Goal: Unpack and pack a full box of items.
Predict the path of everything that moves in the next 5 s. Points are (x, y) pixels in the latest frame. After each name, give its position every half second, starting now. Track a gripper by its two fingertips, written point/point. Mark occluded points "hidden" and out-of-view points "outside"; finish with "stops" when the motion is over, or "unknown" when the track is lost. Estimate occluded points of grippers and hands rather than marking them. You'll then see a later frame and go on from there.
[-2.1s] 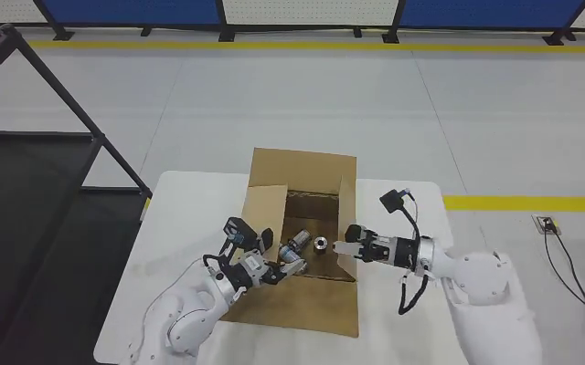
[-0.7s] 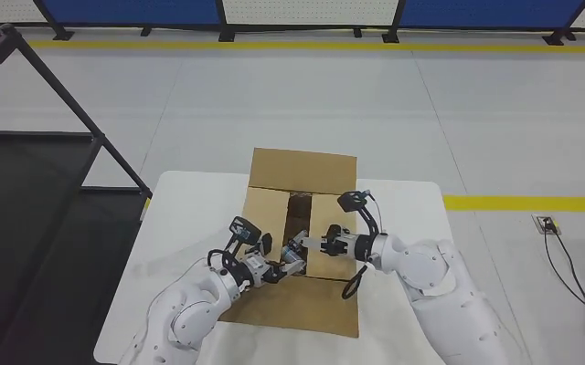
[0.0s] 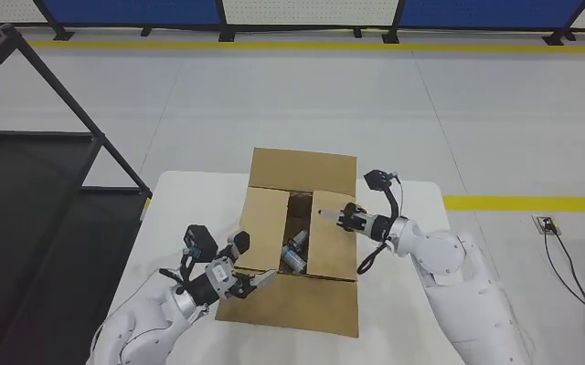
brown cardboard box: (293, 244) (293, 244) (293, 244) (293, 244) (293, 240) (295, 226) (295, 231) (295, 235) stops
robot's left gripper: (244, 233)/(278, 276) (201, 275)/(221, 321) (205, 286)/(222, 329) (231, 313)/(241, 359) (244, 309)/outside (242, 274)/(253, 333) (256, 254)/(286, 302) (271, 248)/(302, 291) (280, 239)/(312, 279) (280, 230)/(313, 269) (208, 223)/(237, 253)
robot's right gripper: (319, 213)/(346, 212) (339, 167)/(362, 181) (341, 167)/(364, 182) (347, 156)/(367, 177) (344, 153)/(359, 174) (349, 153)/(358, 168) (347, 166)/(360, 172) (332, 191)/(351, 194) (317, 195)/(339, 211) (318, 209)/(336, 227) (319, 214)/(335, 228)

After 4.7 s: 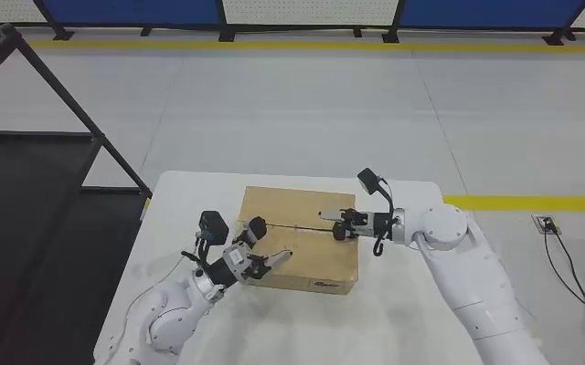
clear packing tape strip: (186, 253) (186, 253) (186, 253) (186, 253) (187, 249) (183, 228) (175, 197) (199, 187) (243, 198) (269, 198) (281, 204)
robot's left gripper: (260, 219)/(291, 256) (207, 224)/(235, 253) (201, 243)/(214, 244) (205, 257)/(205, 244) (210, 254)/(208, 234) (196, 227)/(185, 210) (186, 188)/(178, 181) (227, 183)/(241, 184) (269, 191)/(298, 194) (296, 195)/(332, 201) (314, 197)/(354, 205)
robot's right gripper: (320, 214)/(336, 231) (319, 214)/(335, 228) (316, 214)/(333, 226) (318, 215)/(334, 227) (320, 216)/(335, 228) (319, 217)/(336, 228) (324, 213)/(339, 225) (331, 214)/(345, 227) (360, 215)/(365, 226) (396, 233)/(392, 242) (398, 237)/(394, 246)

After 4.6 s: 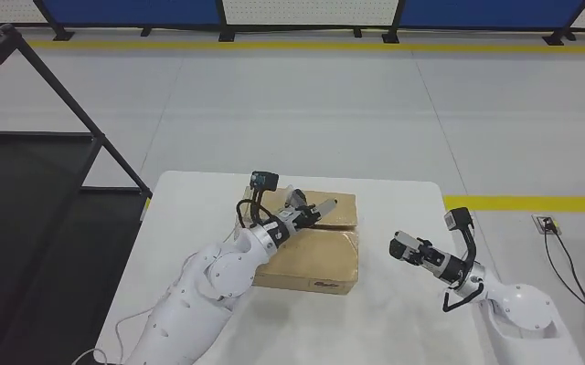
clear packing tape strip: (274, 198) (283, 206) (291, 214) (298, 221) (298, 224) (298, 225) (298, 225) (298, 226) (298, 227) stops
robot's left gripper: (300, 197)/(337, 203) (319, 197)/(359, 206) (342, 199)/(385, 211) (363, 195)/(407, 211) (296, 158)/(304, 181) (202, 208)/(199, 211) (238, 205)/(240, 201) (283, 205)/(302, 197) (298, 209)/(323, 211) (312, 223)/(338, 233) (322, 225)/(349, 234)
robot's right gripper: (397, 235)/(392, 244) (399, 238)/(394, 247) (405, 242)/(399, 251) (407, 243)/(400, 252) (398, 236)/(394, 246) (380, 220)/(384, 231) (375, 208)/(375, 224) (399, 220)/(392, 235) (402, 221)/(395, 236) (397, 222)/(391, 236) (395, 228)/(388, 240)

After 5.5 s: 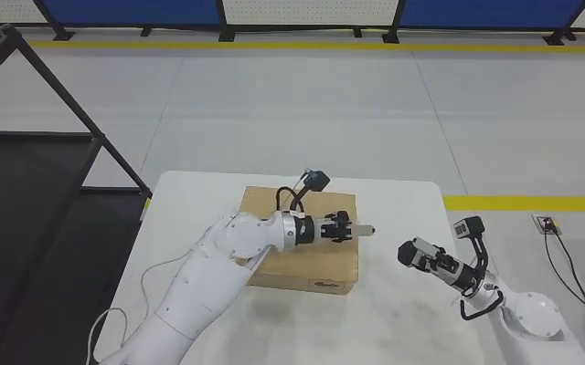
robot's left gripper: (346, 222)/(374, 231) (368, 212)/(390, 225) (267, 190)/(278, 200) (255, 207)/(262, 210) (251, 205)/(258, 206) (251, 206)/(258, 203) (255, 210)/(263, 204) (257, 211)/(265, 205) (257, 214)/(268, 207) (256, 212)/(265, 207) (257, 219)/(265, 216)
robot's right gripper: (415, 241)/(400, 250) (413, 242)/(397, 251) (413, 217)/(388, 221) (354, 208)/(352, 214) (321, 199)/(341, 210) (319, 198)/(341, 211) (321, 196)/(339, 208) (326, 211)/(338, 228) (335, 216)/(341, 226) (329, 204)/(347, 215) (327, 204)/(348, 215)

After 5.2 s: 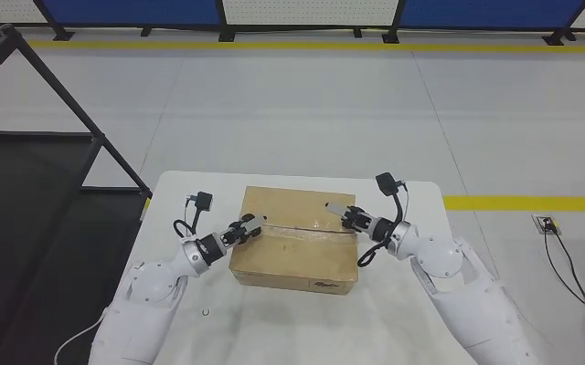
robot's left gripper: (256, 222)/(264, 218) (248, 220)/(255, 213) (247, 215)/(249, 212) (244, 211)/(246, 208) (245, 210)/(247, 206) (229, 205)/(227, 200) (217, 210)/(211, 205) (200, 219)/(189, 217) (194, 227)/(180, 226) (202, 228)/(190, 226) (211, 222)/(201, 220)
robot's right gripper: (326, 205)/(347, 216) (312, 216)/(327, 224) (300, 230)/(318, 230) (307, 211)/(323, 223) (305, 210)/(325, 221) (295, 215)/(313, 225) (279, 223)/(300, 231) (255, 217)/(282, 225) (242, 206)/(268, 220) (249, 209)/(270, 223) (287, 210)/(308, 222)

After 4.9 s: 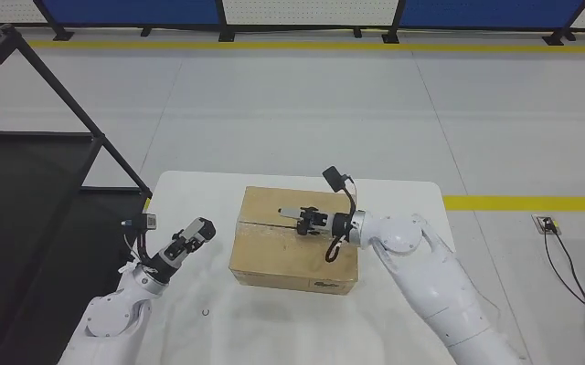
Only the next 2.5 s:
robot's left gripper: (209, 223)/(199, 221) (215, 219)/(206, 216) (216, 217)/(209, 213) (220, 216)/(214, 212) (219, 213)/(214, 208) (208, 208)/(200, 202)
robot's right gripper: (280, 211)/(301, 224) (315, 210)/(338, 225) (339, 213)/(358, 230) (340, 221)/(359, 241) (356, 203)/(369, 227) (389, 183)/(392, 208)

